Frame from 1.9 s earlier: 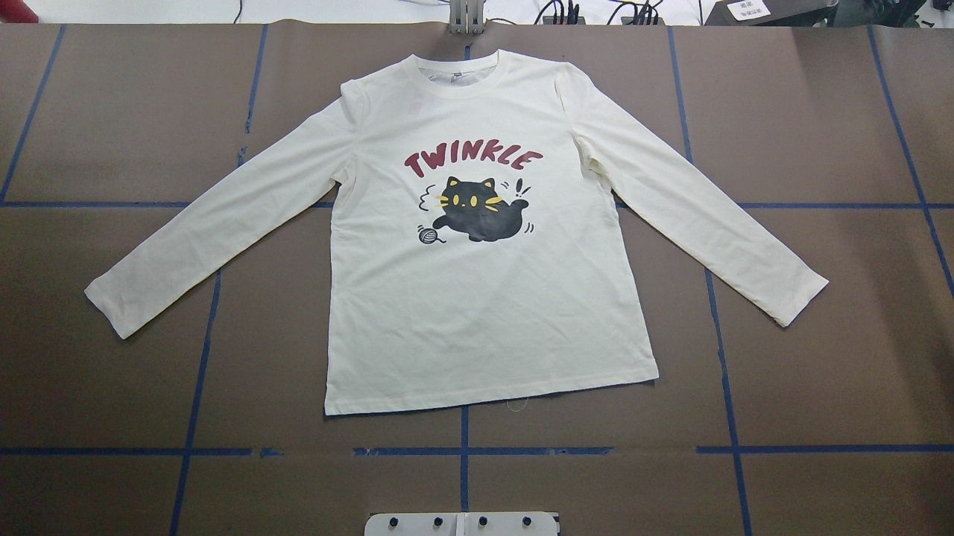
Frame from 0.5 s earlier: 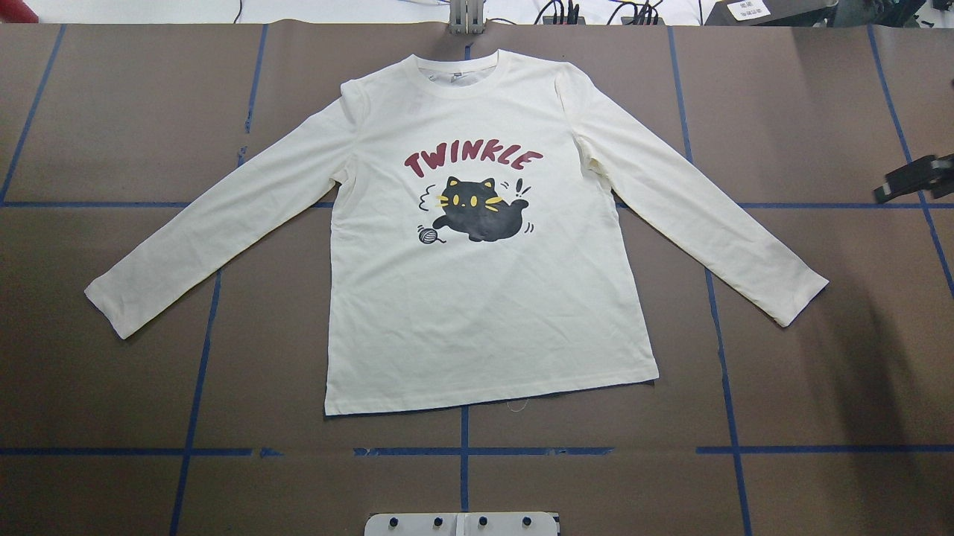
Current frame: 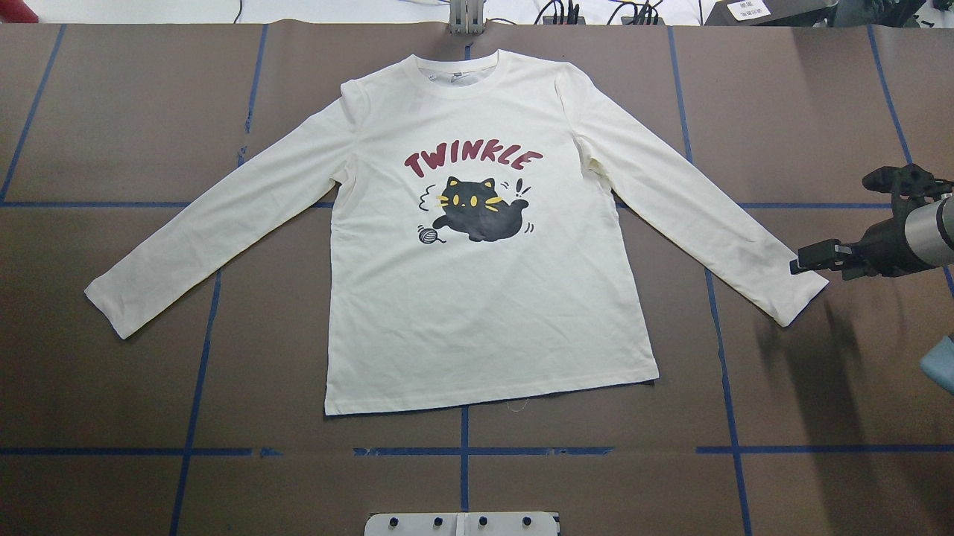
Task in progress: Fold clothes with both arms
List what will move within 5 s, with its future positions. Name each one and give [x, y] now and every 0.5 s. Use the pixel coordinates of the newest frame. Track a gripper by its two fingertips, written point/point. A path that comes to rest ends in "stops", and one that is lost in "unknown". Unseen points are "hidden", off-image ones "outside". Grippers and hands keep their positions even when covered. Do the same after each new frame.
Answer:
white long-sleeve cat shirt: [465, 237] [465, 237] [465, 237] [465, 237] [465, 237] [465, 237] [460, 236] [449, 236] [439, 238] stops
robot's right gripper: [794, 268]/[843, 272] [781, 289]/[832, 295] [773, 297]/[825, 302] [780, 300]/[818, 304] [782, 301]/[809, 304] [786, 297]/[788, 297] [748, 253]/[750, 253] [651, 150]/[652, 150] [493, 33]/[494, 34] [386, 87]/[387, 87] [360, 110]/[362, 110]

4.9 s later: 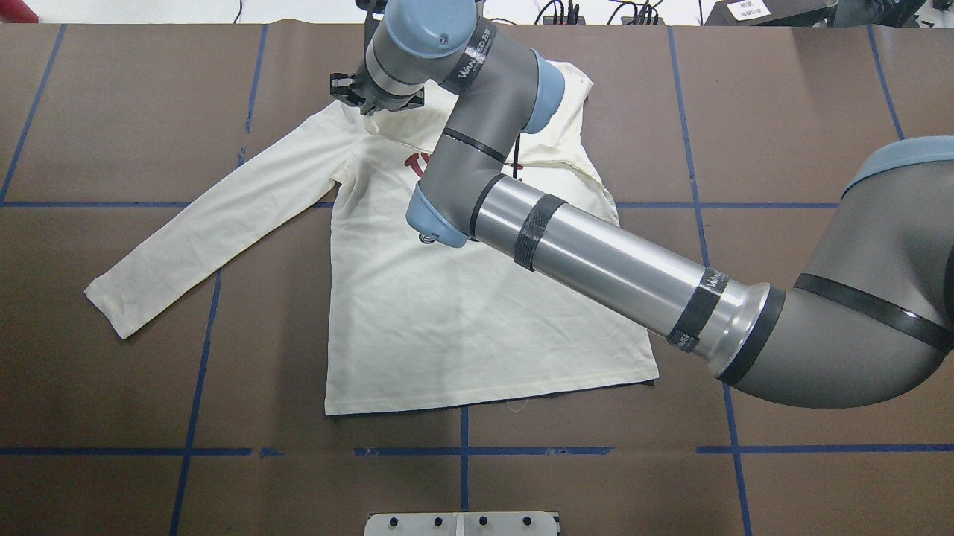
robot's left gripper: outside outside outside outside [4, 259]/[61, 234] [48, 300]/[102, 273] [60, 313]/[110, 286] [74, 326]/[124, 299] [80, 324]/[129, 300] [87, 324]/[129, 303] [93, 322]/[129, 304]
robot's right gripper: [365, 110]/[367, 110] [318, 99]/[358, 103] [342, 116]/[400, 122] [455, 131]/[513, 135] [617, 153]/[676, 149] [694, 173]/[752, 166] stops

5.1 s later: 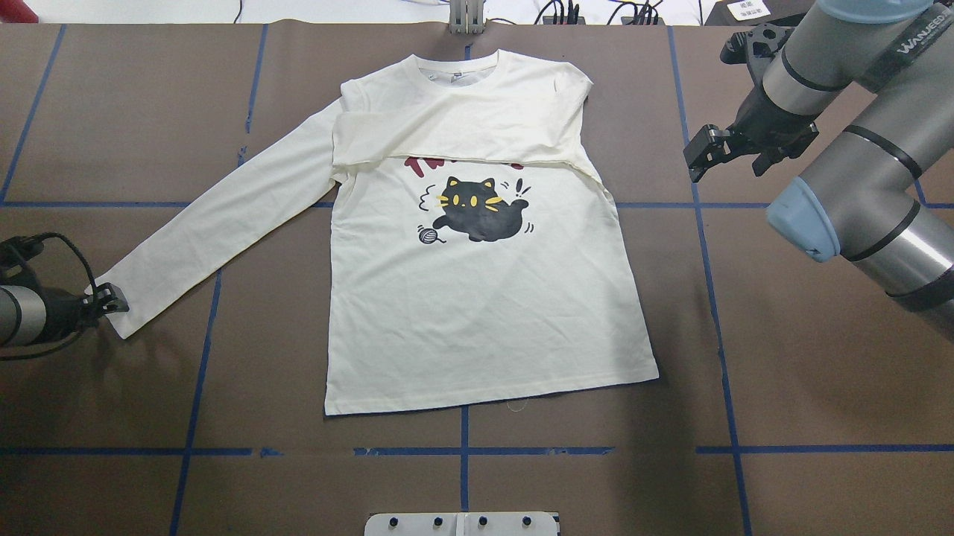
white long-sleeve cat shirt: [435, 241] [435, 241] [437, 241] [444, 239] [454, 238] [467, 237] [476, 238] stops
robot's left gripper: [95, 321]/[128, 304] [109, 315]/[121, 309] [120, 310]/[121, 309] [147, 289]/[149, 289] [226, 205]/[228, 205] [357, 119]/[359, 118] [475, 41]/[476, 40] [531, 85]/[533, 83] [560, 123]/[573, 114] [547, 133]/[597, 107] [474, 176]/[526, 159]
robot's right gripper: [694, 178]/[752, 172] [695, 179]/[752, 172] [696, 180]/[754, 174] [719, 195]/[777, 189] [766, 231]/[827, 225] [788, 246]/[851, 241] [791, 248]/[854, 243] [787, 245]/[850, 241] [779, 241]/[842, 237] [757, 234]/[820, 232] [658, 269]/[718, 273]

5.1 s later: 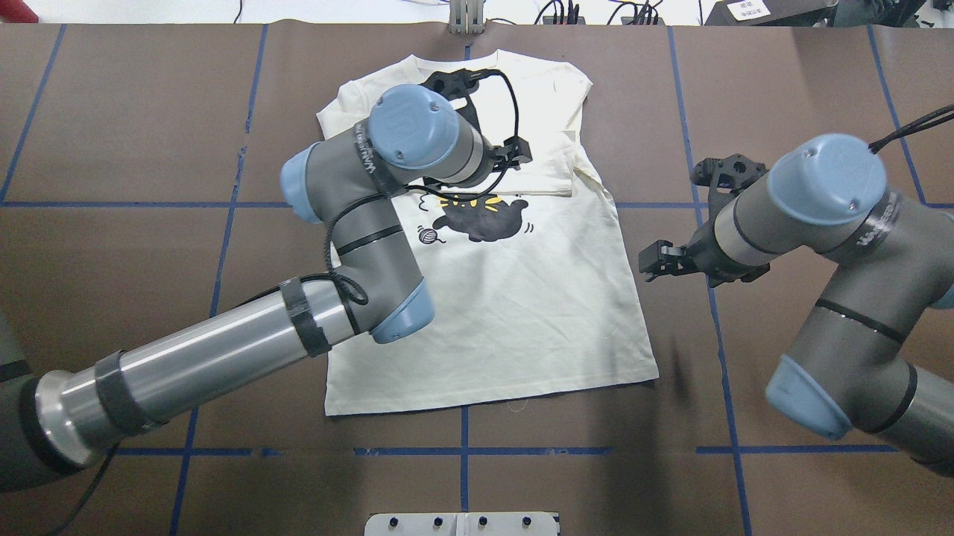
robot's left gripper: [461, 180]/[514, 165] [369, 202]/[428, 195] [360, 202]/[421, 196] [361, 201]/[423, 195] [362, 200]/[424, 194] [362, 199]/[424, 193] [363, 201]/[425, 195] [363, 201]/[424, 195] [357, 204]/[418, 198] [338, 245]/[397, 233] [339, 371]/[390, 349]
robot's right gripper: [650, 276]/[708, 281] [614, 336]/[670, 344] [613, 361]/[667, 369] [615, 364]/[665, 372] [626, 368]/[651, 371] [634, 371]/[654, 374] [638, 370]/[657, 373] [642, 365]/[656, 367] [647, 365]/[648, 365] [642, 362]/[643, 362] [637, 355]/[638, 355]

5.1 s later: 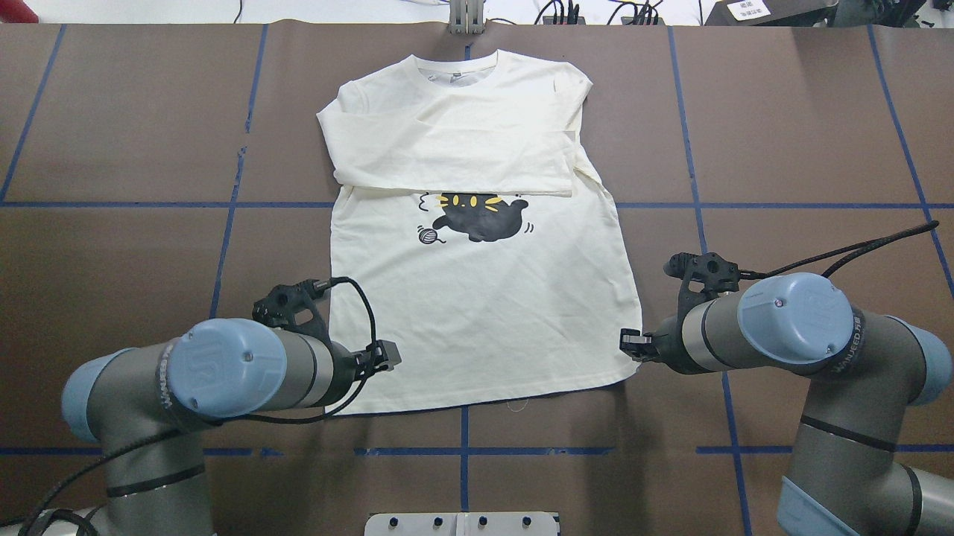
white long-sleeve cat shirt: [474, 237] [474, 237] [474, 237] [474, 237] [474, 237] [474, 237] [471, 240] [475, 263] [491, 308] [493, 318] [487, 280]
robot's left gripper: [338, 380]/[389, 359] [326, 406]/[376, 386] [317, 404]/[365, 387] [319, 401]/[357, 387] [323, 402]/[349, 392] [336, 397]/[339, 396] [331, 395]/[332, 395] [317, 402]/[318, 401] [319, 439]/[320, 439] [320, 467]/[321, 467] [320, 393]/[321, 392]
robot's right gripper: [637, 354]/[638, 355] [639, 348]/[640, 348] [640, 346]/[641, 347] [640, 344]/[642, 345] [642, 342]/[643, 342] [642, 341]/[643, 342] [644, 342]/[645, 342] [660, 369]/[662, 369] [693, 437]/[695, 437] [685, 434]/[687, 434] [672, 310]/[673, 310]

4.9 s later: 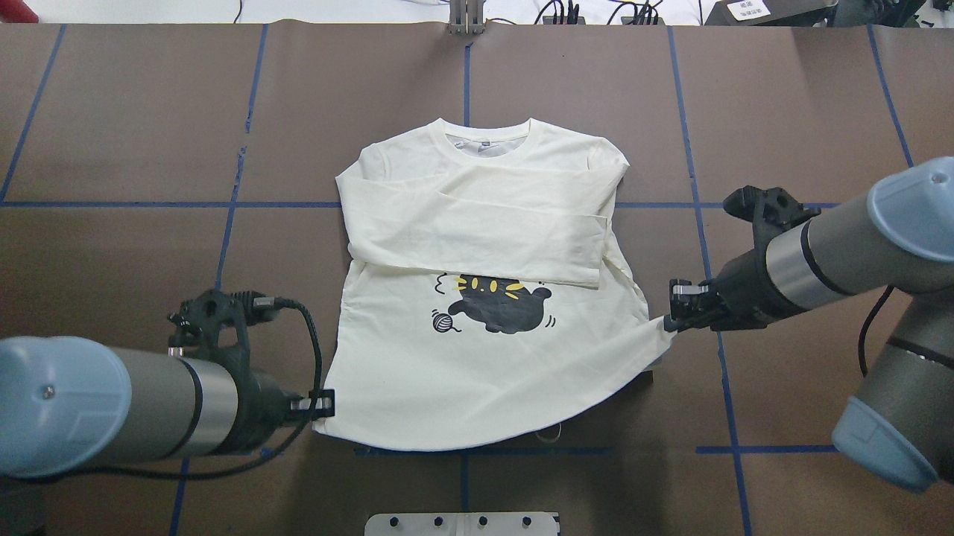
white long-sleeve cat shirt: [486, 289] [489, 239] [483, 225] [482, 215] stops
robot's left gripper: [322, 412]/[323, 412] [308, 291]/[309, 291] [305, 213]/[306, 213] [322, 160]/[323, 160] [310, 148]/[311, 148] [318, 144]/[319, 143] [324, 140]/[326, 139] [314, 140]/[343, 131] [298, 138]/[349, 123] stops
robot's right gripper: [667, 330]/[668, 330] [668, 220]/[670, 221] [642, 146]/[643, 146] [627, 110]/[628, 111] [629, 116]/[630, 116] [616, 111]/[617, 111] [606, 116]/[607, 117] [592, 115]/[624, 126] [596, 184]/[644, 198] [608, 241]/[656, 253] [608, 258]/[633, 264]

